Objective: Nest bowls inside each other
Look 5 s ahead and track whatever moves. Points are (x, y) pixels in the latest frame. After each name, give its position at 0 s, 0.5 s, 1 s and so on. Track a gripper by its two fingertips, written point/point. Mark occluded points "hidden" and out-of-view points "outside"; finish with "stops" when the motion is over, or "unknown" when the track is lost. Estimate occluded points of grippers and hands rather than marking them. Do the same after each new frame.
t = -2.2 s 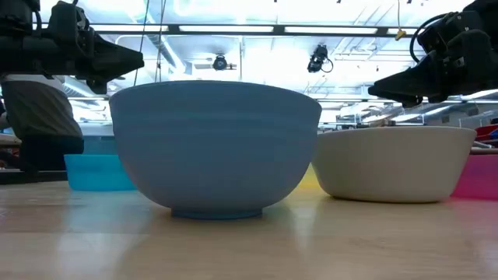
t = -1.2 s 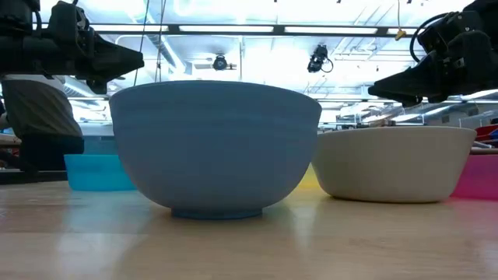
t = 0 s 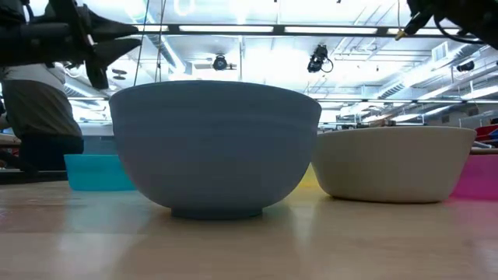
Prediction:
beige bowl: (392, 164) (392, 164) (392, 164) (392, 164) (392, 164) (389, 164) (364, 124) (297, 80) (240, 105) hidden hidden
robot's left gripper: (140, 40)/(138, 29) (136, 36)/(135, 25) (159, 47)/(162, 40) (164, 84)/(161, 85) (163, 95)/(159, 98) (169, 101)/(166, 104) (173, 99)/(170, 102) (189, 91)/(187, 94) (184, 89)/(183, 93) (168, 114)/(160, 116) (169, 134)/(162, 136)
robot's right gripper: outside outside (337, 20)/(341, 24) (373, 85)/(375, 86) (383, 122)/(388, 125) (377, 162)/(381, 162) (363, 147)/(363, 147) (288, 77)/(288, 77) (260, 109)/(263, 113) (282, 75)/(288, 81) (290, 53)/(295, 60)

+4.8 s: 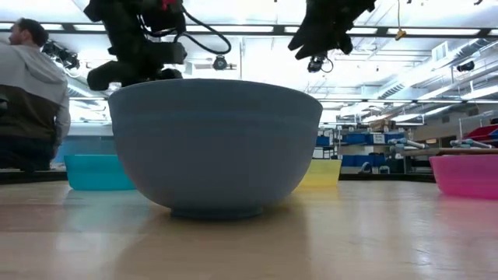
orange bowl: hidden hidden hidden (244, 68) (251, 102) hidden hidden hidden hidden hidden hidden
robot's left gripper: (166, 123)/(158, 125) (173, 155)/(168, 158) (199, 135)/(199, 135) (240, 66)/(240, 66) (253, 102)/(253, 102) (266, 79)/(265, 77) (248, 84)/(246, 79) (255, 66)/(255, 67) (238, 109)/(236, 106) (241, 56)/(238, 50) (194, 51)/(191, 49)
robot's right gripper: (290, 50)/(295, 57) (288, 62)/(294, 69) (292, 68)/(298, 74) (313, 63)/(320, 66) (334, 34)/(339, 40) (335, 36)/(341, 42) (336, 37)/(342, 43) (336, 41)/(342, 46) (338, 54)/(343, 59) (338, 54)/(344, 59) (376, 94)/(383, 96)

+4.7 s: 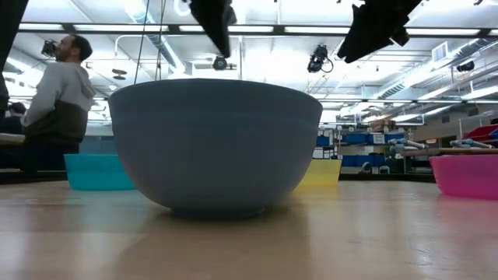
grey-blue bowl: (216, 148) (216, 148) (201, 147) (184, 146) (166, 145) (166, 145) (166, 145) (168, 143) (194, 131) (233, 75) (242, 43)
robot's left gripper: (226, 57)/(223, 55) (165, 40)/(163, 37) (142, 13)/outside (156, 2)/outside outside outside outside outside outside outside outside
robot's right gripper: (339, 58)/(345, 62) (395, 107)/(401, 109) (373, 74)/(376, 92) (300, 129)/(309, 148) (268, 80)/(281, 106) (270, 90)/(285, 111) (276, 85)/(290, 107) (262, 94)/(277, 115) (247, 143)/(263, 158) (252, 108)/(252, 108) (251, 64)/(251, 64)

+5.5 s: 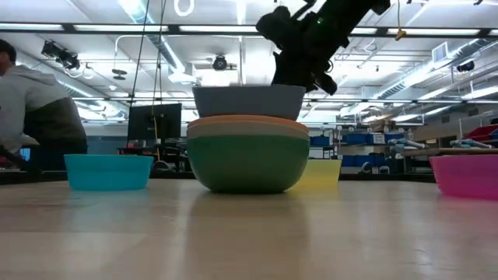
grey-blue bowl: (249, 117) (249, 139) stops
translucent teal bowl: (109, 172) (109, 172) (109, 172) (109, 172) (109, 172) (114, 162) (170, 93) (216, 66) (233, 92) (246, 117) hidden
robot's left gripper: outside outside (121, 99)/(115, 99) (102, 148)/(102, 150) (105, 162)/(105, 165) (111, 182)/(111, 183) (184, 91)/(184, 91) (235, 62)/(235, 62) (248, 79)/(249, 76) (250, 73)/(253, 66) (142, 72)/(135, 67)
robot's right gripper: (267, 105)/(270, 107) (273, 102)/(284, 108) (306, 56)/(314, 65) (319, 55)/(327, 67) (318, 55)/(327, 66) (318, 55)/(327, 67) (317, 56)/(326, 67) (323, 61)/(332, 71) (335, 69)/(343, 78) (336, 70)/(344, 79) (460, 98)/(468, 101)

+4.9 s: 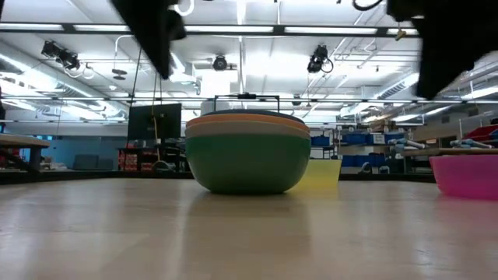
translucent pink bowl: (478, 177) (478, 177) (478, 177) (478, 177) (384, 91) (312, 59) (276, 65) (278, 79) hidden hidden hidden
robot's left gripper: (168, 78)/(163, 72) (91, 55)/(77, 50) (82, 54)/(69, 52) (89, 53)/(78, 53) (87, 36)/(77, 33) outside (78, 36)/(73, 31) (68, 70)/(62, 67) (70, 69)/(64, 64) outside outside
robot's right gripper: (421, 97)/(429, 100) (482, 100)/(492, 104) (465, 149)/(477, 150) (466, 186)/(477, 186) (398, 100)/(398, 100) (251, 12)/(251, 12) (260, 53)/(260, 53) (256, 53)/(258, 58) (252, 47)/(259, 60) (287, 54)/(293, 69) (304, 54)/(310, 69)

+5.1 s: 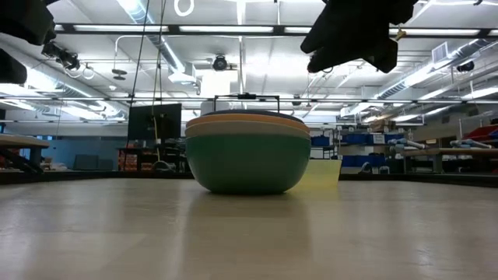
translucent yellow bowl: (310, 173) (310, 173) (310, 173) (310, 173) (310, 173) (315, 172) (327, 172) hidden hidden hidden hidden
robot's left gripper: outside outside outside (73, 14)/outside outside (127, 5)/outside (140, 14)/(133, 5) (140, 14)/(133, 4) (148, 2)/outside outside outside
robot's right gripper: (304, 53)/(310, 69) (306, 95)/(314, 100) (323, 130)/(331, 135) (327, 133)/(328, 133) (332, 140)/(326, 139) (319, 164)/(316, 161) (326, 172)/(325, 172) (274, 93)/(274, 93) (243, 100)/(243, 100) (252, 48)/(257, 59) outside

